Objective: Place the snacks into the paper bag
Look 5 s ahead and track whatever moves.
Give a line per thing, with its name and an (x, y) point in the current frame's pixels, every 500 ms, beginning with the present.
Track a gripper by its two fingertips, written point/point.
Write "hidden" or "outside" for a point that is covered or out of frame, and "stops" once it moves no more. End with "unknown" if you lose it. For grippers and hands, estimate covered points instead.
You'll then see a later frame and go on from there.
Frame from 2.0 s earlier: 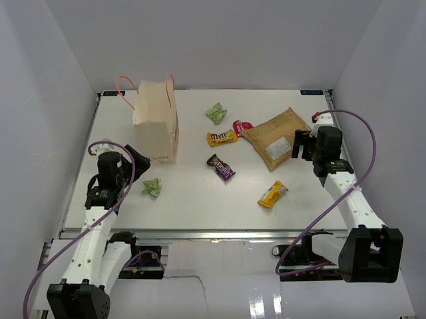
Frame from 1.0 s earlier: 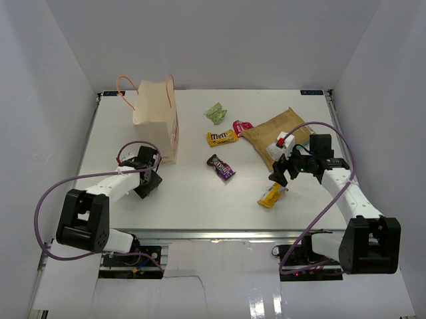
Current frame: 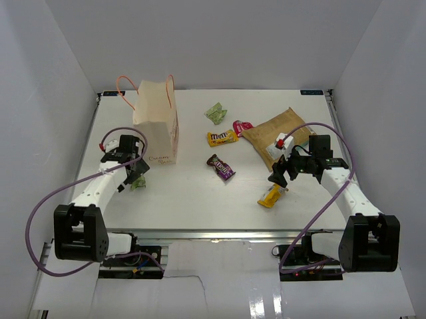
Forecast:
green snack packet: (138, 181) (139, 182) (127, 141) (135, 87) hidden hidden hidden hidden hidden hidden hidden
yellow snack bar: (272, 194) (272, 194) (272, 194) (272, 194) (272, 194) (272, 194) (270, 195) (225, 165) (183, 131) (143, 98) hidden
robot's left gripper: (123, 187)/(140, 173) (133, 183)/(137, 180) (122, 144)/(122, 144) (134, 89)/(134, 89) (143, 85)/(160, 78) (138, 125)/(157, 123) (142, 144)/(160, 141) (141, 152)/(159, 148) (132, 160)/(150, 155) (126, 168)/(144, 161) (127, 168)/(145, 162)
robot's right gripper: (268, 178)/(278, 163) (268, 179)/(278, 164) (268, 179)/(277, 164) (267, 177)/(277, 162) (266, 178)/(277, 164) (271, 196)/(274, 181) (273, 197)/(270, 191) (237, 168)/(236, 164) (152, 93)/(154, 88) (137, 95)/(141, 91) (140, 107)/(150, 95)

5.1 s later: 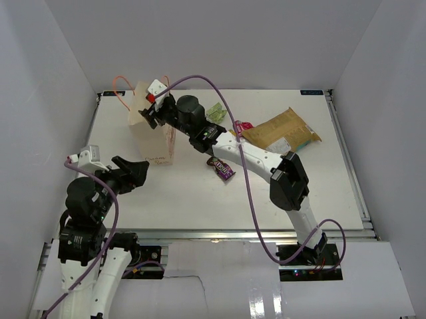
purple M&M's packet: (221, 167) (221, 167) (221, 167) (221, 167) (196, 131) (155, 82) (156, 95) hidden hidden hidden hidden
robot's left gripper: (130, 167)/(148, 161) (179, 172)/(193, 168) (205, 176)/(221, 168) (217, 166)/(220, 164) (208, 128)/(210, 128) (148, 69)/(150, 69) (152, 93)/(154, 93) (146, 99)/(167, 98) (135, 96)/(158, 95) (195, 138)/(210, 135) (218, 152)/(232, 146)
robot's right gripper: (139, 111)/(151, 95) (222, 139)/(229, 120) (264, 171)/(276, 160) (266, 172)/(277, 161) (265, 173)/(276, 161) (265, 173)/(275, 161) (265, 172)/(275, 161) (266, 169)/(278, 159) (283, 139)/(300, 147) (276, 154)/(289, 167) (277, 155)/(279, 159)

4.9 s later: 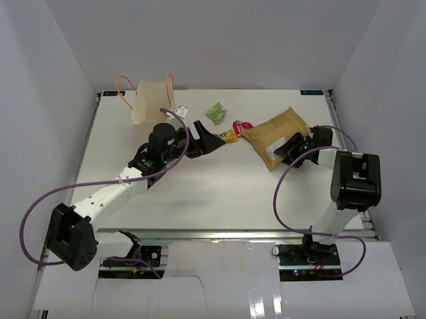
large brown snack pouch: (280, 138) (280, 141) (278, 148) (276, 148) (269, 141) (237, 97) (167, 54) (143, 60) (151, 88) (156, 103) (155, 108)
robot's left gripper: (210, 146)/(224, 142) (234, 156)/(247, 147) (249, 153)/(262, 145) (257, 153)/(267, 147) (257, 146)/(259, 145) (235, 104)/(238, 105) (163, 56)/(167, 57) (131, 64)/(136, 63) (148, 90)/(152, 89) (153, 98)/(157, 97) (148, 104)/(151, 103)
robot's right gripper: (275, 152)/(282, 160) (277, 156)/(278, 156) (274, 159)/(274, 159) (272, 157)/(272, 157) (269, 149)/(272, 159) (275, 148)/(279, 146) (274, 153)/(278, 150) (273, 156)/(277, 154) stops

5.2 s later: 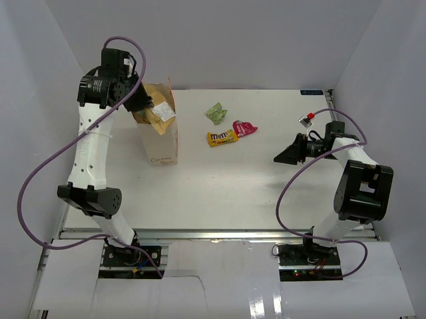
yellow M&M's packet: (222, 138) (222, 138) (222, 138) (223, 138) (226, 144) (229, 165) (227, 176) (224, 176) (205, 154) (162, 94) (149, 90)
robot's left gripper: (149, 105)/(152, 104) (137, 89)/(158, 77) (143, 116)/(161, 112) (140, 148)/(158, 141) (157, 167)/(169, 156) (194, 178)/(206, 167) (213, 172)/(224, 163) (220, 170)/(223, 168) (207, 161)/(211, 160) (146, 83)/(150, 80) (144, 86)/(148, 84)
robot's right gripper: (274, 159)/(276, 156) (262, 162)/(268, 156) (232, 135)/(239, 121) (222, 138)/(219, 121) (222, 145)/(221, 140) (227, 169)/(227, 168) (225, 175)/(225, 174) (223, 174)/(222, 171) (233, 168)/(233, 156) (244, 171)/(246, 160) (245, 166)/(248, 156)

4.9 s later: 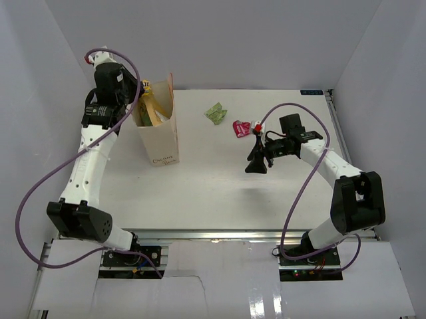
yellow M&M's packet: (144, 89) (154, 90) hidden hidden hidden hidden hidden hidden hidden hidden hidden
red snack packet: (244, 128) (244, 128) (244, 128) (245, 127) (246, 147) (244, 161) (241, 165) (231, 167) (164, 110) (157, 90) (165, 112)
robot's left gripper: (137, 85)/(141, 83) (147, 90)/(160, 82) (137, 109)/(157, 102) (163, 152)/(175, 145) (210, 166)/(223, 161) (236, 171)/(249, 169) (239, 170)/(245, 168) (233, 171)/(236, 170) (162, 113)/(166, 112) (155, 94)/(159, 92) (145, 89)/(167, 83)
robot's right gripper: (245, 170)/(247, 159) (243, 138)/(255, 132) (242, 122)/(256, 120) (247, 124)/(248, 124) (249, 142)/(249, 142) (242, 155)/(242, 155) (238, 160)/(238, 160) (239, 162)/(244, 156) (246, 155)/(253, 143) (249, 150)/(257, 137) (235, 133)/(245, 123)

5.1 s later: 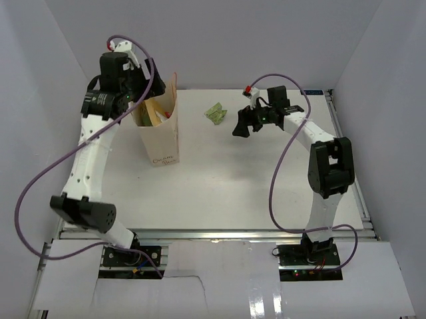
green snack packet: (216, 114) (216, 114) (216, 114) (216, 115) (232, 152) (234, 170) (231, 173) (221, 159) (166, 94) (164, 103) (169, 109)
robot's left gripper: (141, 91)/(164, 85) (129, 139)/(149, 132) (141, 154)/(159, 146) (158, 157)/(173, 150) (200, 169)/(212, 164) (222, 175)/(233, 171) (231, 175)/(232, 175) (222, 160)/(223, 159) (157, 89)/(159, 89) (153, 96)/(166, 92) (149, 111)/(168, 112)
robot's right gripper: (233, 134)/(243, 125) (224, 117)/(239, 117) (217, 109)/(229, 111) (219, 115)/(220, 115) (235, 151)/(235, 151) (236, 169)/(236, 169) (233, 172)/(233, 171) (237, 161)/(242, 150) (248, 159)/(256, 146) (254, 157)/(265, 143) (274, 144)/(292, 135)

